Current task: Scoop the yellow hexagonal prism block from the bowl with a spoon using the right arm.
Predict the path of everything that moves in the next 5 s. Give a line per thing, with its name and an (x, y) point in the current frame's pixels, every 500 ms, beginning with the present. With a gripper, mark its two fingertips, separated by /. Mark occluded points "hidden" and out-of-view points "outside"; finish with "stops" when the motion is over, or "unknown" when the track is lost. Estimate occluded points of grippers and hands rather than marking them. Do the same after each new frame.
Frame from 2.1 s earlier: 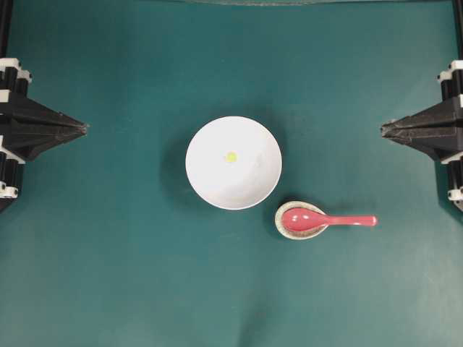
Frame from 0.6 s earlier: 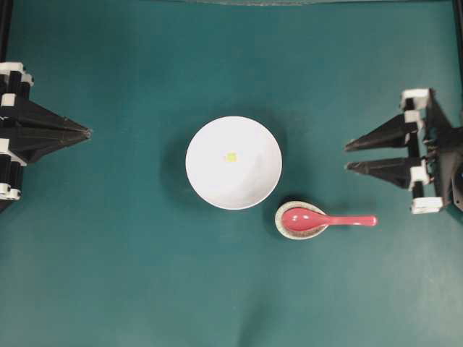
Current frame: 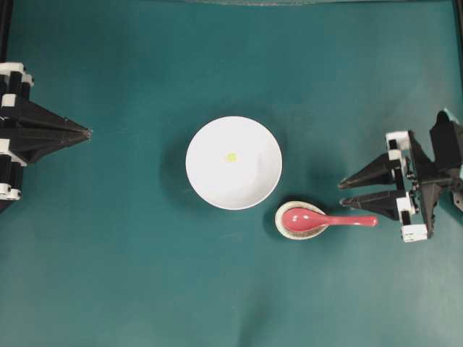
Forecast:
red spoon: (324, 220) (324, 220) (324, 220) (324, 220) (323, 220) (323, 220) (322, 220) (322, 220) (320, 222) (314, 219) (302, 204)
robot's right gripper: (349, 213)/(344, 178) (344, 229)/(341, 196) (343, 235)/(341, 202) (343, 234)/(341, 202) (344, 235)/(342, 202) (344, 235)/(341, 202) (342, 236)/(339, 204) (341, 235)/(339, 205) (339, 233)/(337, 209) (340, 232)/(337, 207) (323, 216)/(321, 190)

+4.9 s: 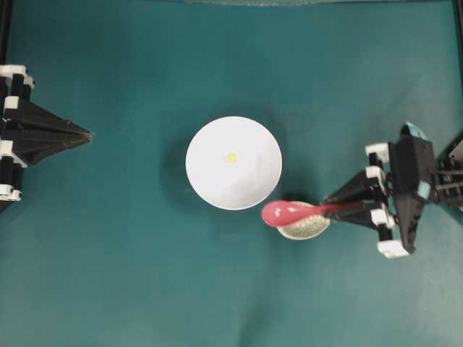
red spoon: (306, 211) (291, 181) (280, 163) (271, 153) (265, 153) (265, 155) (264, 156) (256, 157) (246, 157) (236, 156) (233, 155)
yellow hexagonal block: (231, 157) (231, 157) (231, 157) (231, 157) (231, 157) (231, 157) (231, 157) (221, 160) (210, 163) (200, 166) (217, 167)
robot's right gripper: (329, 223)/(326, 197) (310, 188)/(310, 163) (304, 173)/(306, 148) (283, 159)/(286, 135) (277, 158)/(281, 134) (272, 160)/(276, 137) (270, 162)/(274, 138) (270, 162)/(274, 139) (258, 161)/(262, 138) (244, 163)/(249, 140) (242, 162)/(246, 138)

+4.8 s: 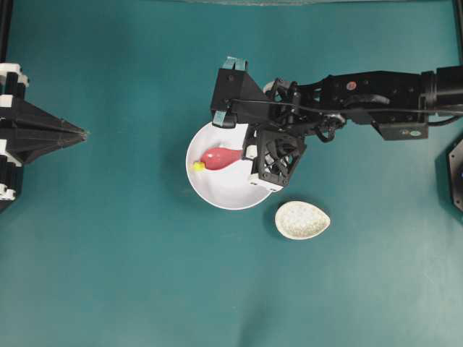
red spoon: (234, 155) (232, 155) (249, 153) (261, 156) (261, 158) (247, 160) (236, 158) (239, 160) stops
yellow hexagonal block: (198, 166) (241, 168) (239, 166) (238, 166) (237, 166) (219, 162) (205, 158) (228, 159) (253, 161) (252, 168) (245, 177)
robot's right gripper: (243, 162)/(247, 139) (241, 161)/(245, 138) (259, 158)/(266, 134) (275, 161)/(285, 138) (277, 167)/(287, 145) (262, 168)/(272, 147) (249, 164)/(258, 142) (252, 147)/(258, 132) (271, 160)/(276, 146) (273, 161)/(278, 146) (270, 140)/(269, 123)

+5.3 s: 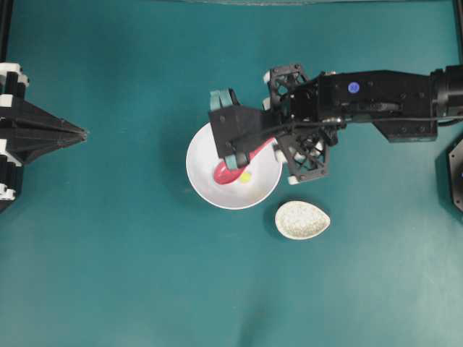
red spoon: (242, 160) (242, 161) (242, 161) (242, 161) (242, 154) (255, 153) (259, 151) (270, 158) (292, 172) (317, 195) (327, 210)
robot's right gripper: (281, 153)/(273, 119) (292, 150)/(273, 108) (286, 146)/(268, 105) (284, 145)/(267, 107) (283, 138)/(273, 114) (288, 133)/(279, 110) (287, 135)/(279, 116) (288, 136)/(280, 116) (324, 157)/(319, 136) (363, 196)/(362, 174) (363, 206)/(362, 186)

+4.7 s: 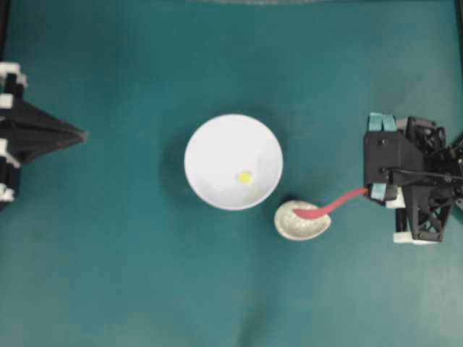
red spoon: (328, 207) (326, 212) (325, 221) (324, 221) (324, 221) (323, 221) (323, 221) (323, 221) (323, 221) (325, 220) (324, 213)
robot's right gripper: (367, 202)/(367, 180) (362, 208)/(361, 188) (364, 222)/(364, 178) (353, 226)/(351, 182) (337, 233)/(330, 192) (331, 228)/(326, 190) (342, 232)/(337, 192) (342, 241)/(338, 202) (341, 240)/(337, 202) (340, 232)/(338, 208) (340, 227)/(338, 202)

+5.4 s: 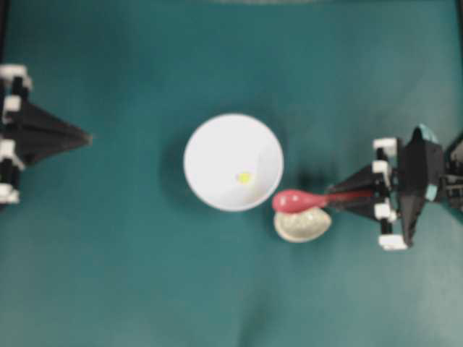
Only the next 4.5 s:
red spoon: (318, 200) (325, 208) (324, 212) (323, 216) (323, 220) (322, 219) (322, 218) (321, 216) (308, 195) (289, 163)
robot's right gripper: (332, 212)/(331, 187) (338, 219)/(336, 194) (335, 220)/(334, 196) (337, 225)/(335, 190) (345, 234)/(341, 199) (340, 236)/(337, 201) (339, 236)/(336, 201) (337, 229)/(335, 205) (328, 213)/(326, 187) (302, 174)/(304, 149)

